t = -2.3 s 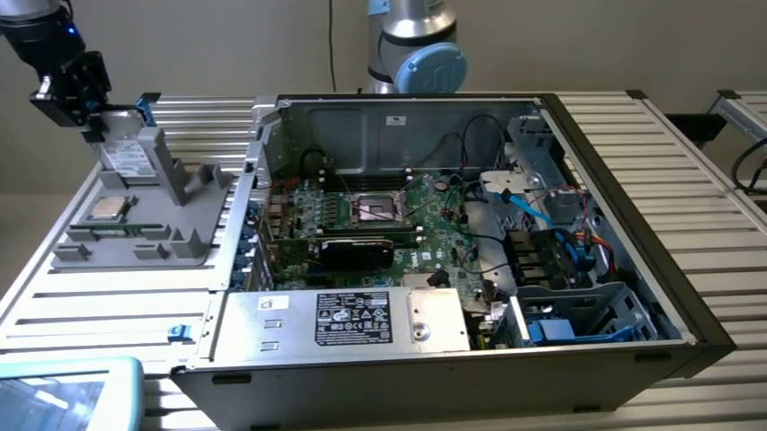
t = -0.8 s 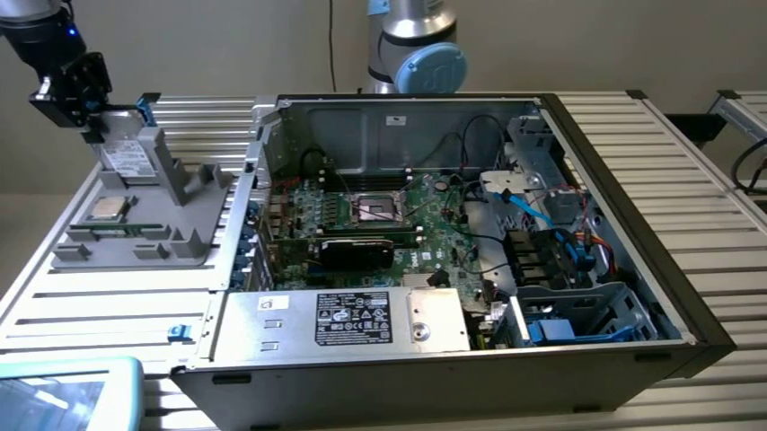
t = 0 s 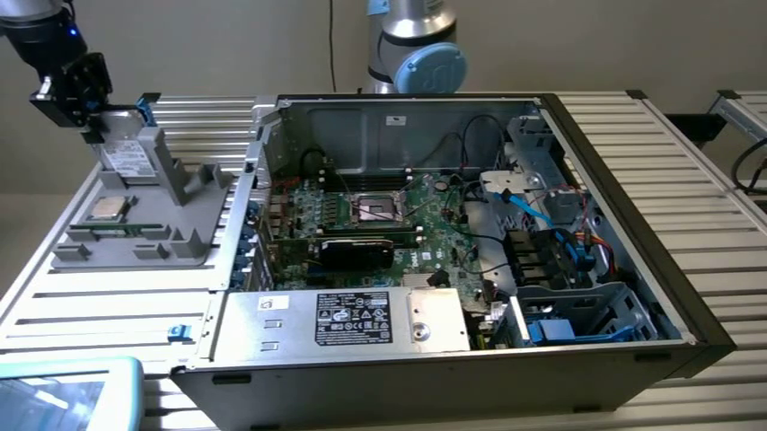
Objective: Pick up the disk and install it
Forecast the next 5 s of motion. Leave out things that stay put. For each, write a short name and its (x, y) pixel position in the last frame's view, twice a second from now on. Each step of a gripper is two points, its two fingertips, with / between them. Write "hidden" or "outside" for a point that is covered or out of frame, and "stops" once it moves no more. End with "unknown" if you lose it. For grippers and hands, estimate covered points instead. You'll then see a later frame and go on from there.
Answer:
hard disk in blue caddy: (129, 148) (129, 148) (128, 148) (127, 145) (125, 142) (123, 138) (119, 129) (114, 121) (107, 109) (99, 96) (93, 81)
gripper: (115, 131)/(103, 148) (114, 135)/(106, 146) (113, 136)/(105, 146) (112, 134)/(104, 144) (111, 132)/(103, 142) (108, 126)/(99, 136) (103, 118)/(95, 128) (99, 110)/(90, 121) (94, 101)/(84, 111) (85, 87)/(76, 97) (77, 72)/(66, 82)

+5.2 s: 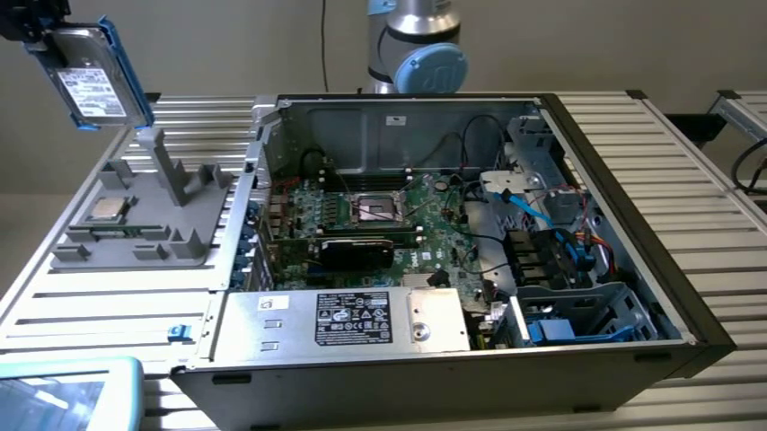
hard disk in blue caddy: (90, 75) (88, 60) (87, 44) (85, 29) (83, 14) (86, 7) (92, 5) (98, 3) (103, 2) stops
gripper: (74, 66)/(63, 75) (70, 49)/(59, 59) (69, 32)/(57, 41) (65, 13)/(53, 22) outside/(47, 3) outside outside outside outside outside outside

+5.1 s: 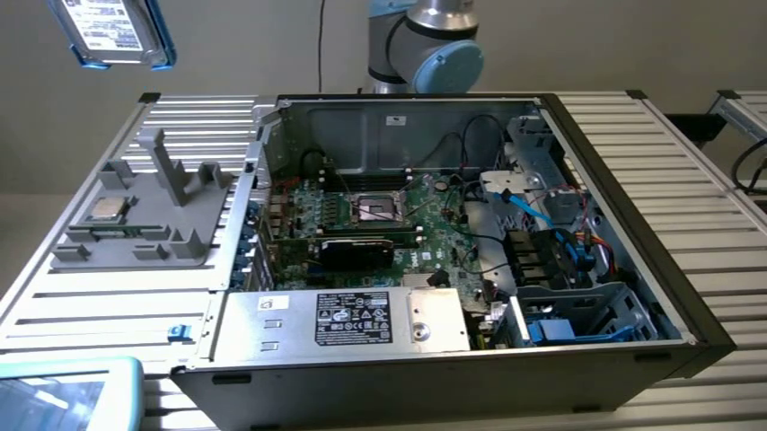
hard disk in blue caddy: (103, 2) (101, 6) (103, 9) (108, 11) (121, 14) (135, 18) (148, 21) (161, 25) (176, 29) (192, 34) (210, 38)
gripper: outside outside outside outside outside/(75, 1) outside/(89, 5) outside/(104, 9) (132, 1)/(120, 13) (147, 5)/(136, 17) (163, 8)/(153, 21) (182, 12)/(172, 25)

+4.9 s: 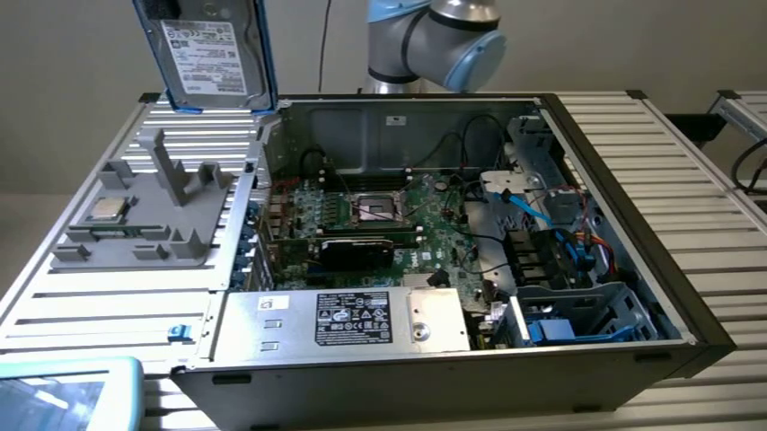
hard disk in blue caddy: (206, 37) (224, 42) (242, 47) (261, 52) (280, 58) (300, 65) (318, 71) (336, 75) (353, 79) (371, 83) (388, 88)
gripper: (178, 11)/(168, 24) (197, 15)/(187, 28) (215, 19)/(207, 33) (233, 23)/(226, 38) (252, 28)/(245, 43) (272, 35)/(267, 50) (294, 40)/(289, 57) (312, 44)/(309, 60) (329, 48)/(327, 64) (344, 54)/(342, 70) (356, 59)/(355, 76)

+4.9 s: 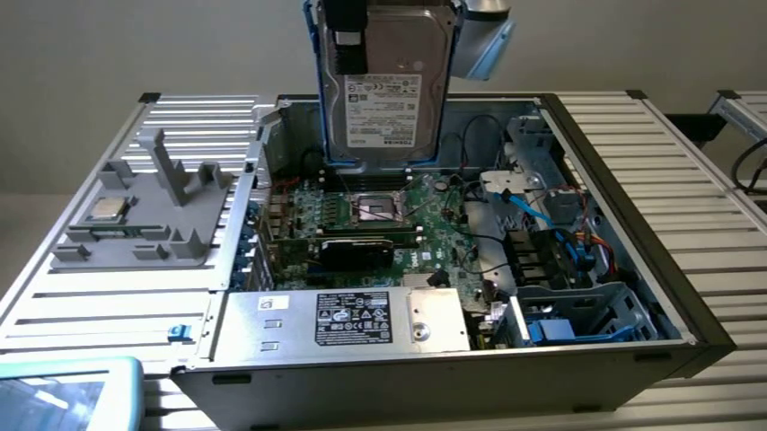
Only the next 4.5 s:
hard disk in blue caddy: (385, 86) (400, 93) (415, 101) (430, 108) (454, 115) (479, 121) (505, 128) (532, 135) (560, 144) (588, 156)
gripper: (354, 58)/(353, 75) (365, 64)/(365, 81) (378, 71)/(379, 89) (395, 78)/(397, 97) (416, 85)/(420, 105) (440, 90)/(445, 111) (464, 96)/(471, 118) (491, 103)/(500, 125) (517, 111)/(528, 135) (541, 122)/(554, 148)

